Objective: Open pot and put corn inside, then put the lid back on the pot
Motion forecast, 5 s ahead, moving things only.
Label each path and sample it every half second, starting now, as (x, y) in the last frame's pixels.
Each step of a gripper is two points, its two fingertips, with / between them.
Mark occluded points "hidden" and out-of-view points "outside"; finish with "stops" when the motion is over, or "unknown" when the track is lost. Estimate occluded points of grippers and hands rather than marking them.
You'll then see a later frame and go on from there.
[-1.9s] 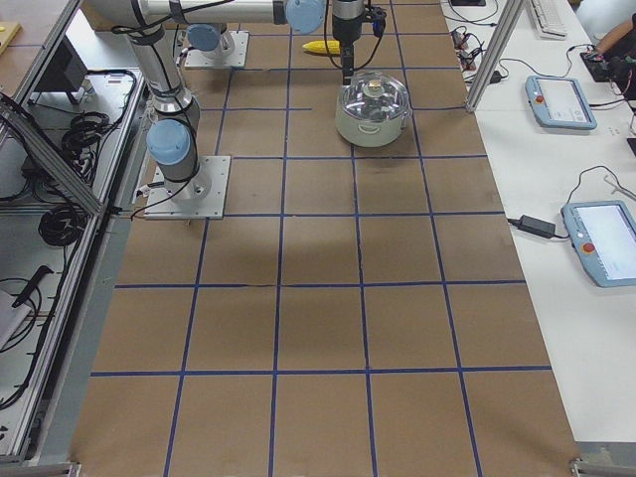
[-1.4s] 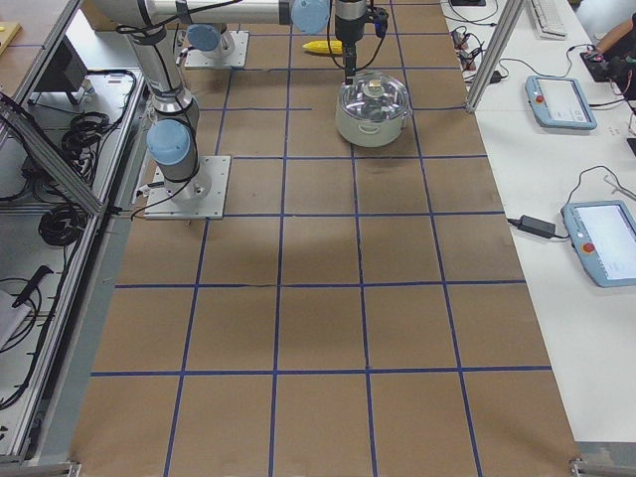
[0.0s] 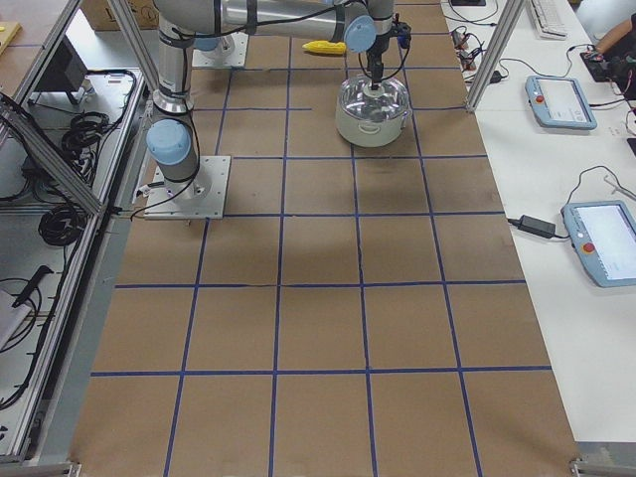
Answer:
glass pot lid: (374, 95) (374, 95) (374, 95) (374, 95) (374, 94) (373, 85) (361, 89) (345, 97) (330, 104) stops
robot's left gripper: outside outside outside outside outside outside outside outside (337, 3)/(335, 14) (337, 27)/(334, 39) (331, 40)/(328, 50)
robot's right gripper: (370, 71)/(374, 88) (372, 75)/(376, 93) (372, 79)/(376, 96) (372, 81)/(376, 95) (373, 84)/(375, 94) (373, 74)/(375, 83) (370, 59)/(373, 69) (346, 81)/(349, 91) (330, 89)/(332, 100) stops

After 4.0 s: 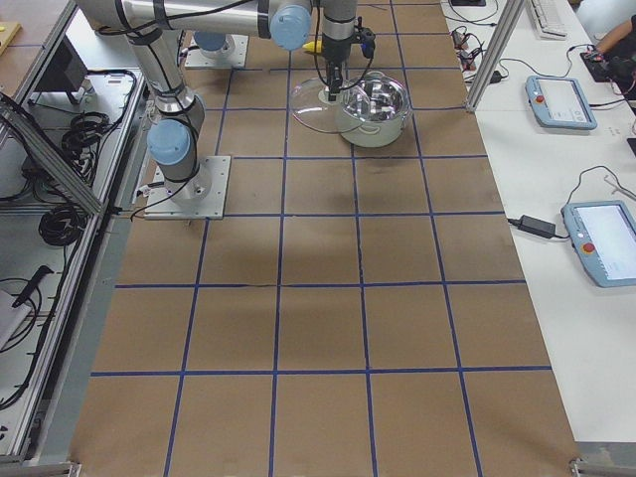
glass pot lid: (330, 104) (329, 104) (329, 103) (329, 103) (328, 102) (328, 102) (328, 102) (330, 102) (332, 102) (335, 101) (345, 94)
yellow corn cob: (324, 47) (324, 47) (324, 47) hidden hidden hidden (361, 48) (365, 69) (369, 90) (373, 107) (373, 107)
robot's left gripper: (337, 2)/(335, 14) (337, 27)/(334, 38) (331, 40)/(328, 50) (331, 43)/(329, 48) (339, 36)/(338, 39) (354, 36)/(353, 39) (365, 49)/(365, 52) (376, 73)/(376, 76) (381, 87)/(381, 91) (382, 77)/(384, 89) (377, 45)/(378, 57)

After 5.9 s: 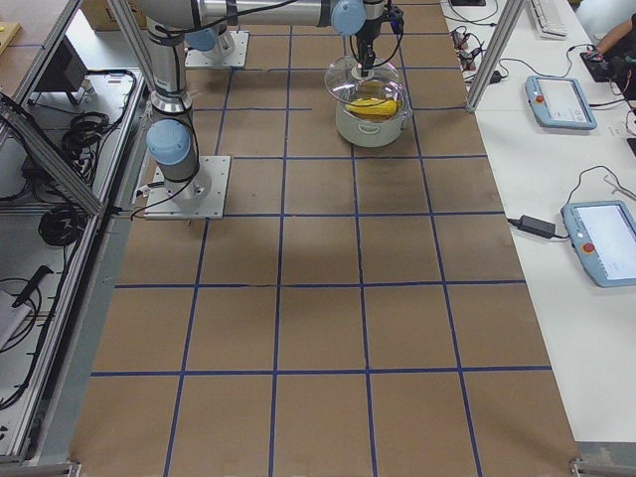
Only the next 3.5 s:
glass pot lid: (363, 81) (369, 86) (375, 91) stops
robot's right gripper: (361, 65)/(364, 75) (372, 71)/(376, 81) (374, 78)/(378, 88) (373, 82)/(376, 92) (373, 82)/(377, 92) (376, 73)/(382, 91) (368, 64)/(374, 82) (343, 73)/(345, 93)

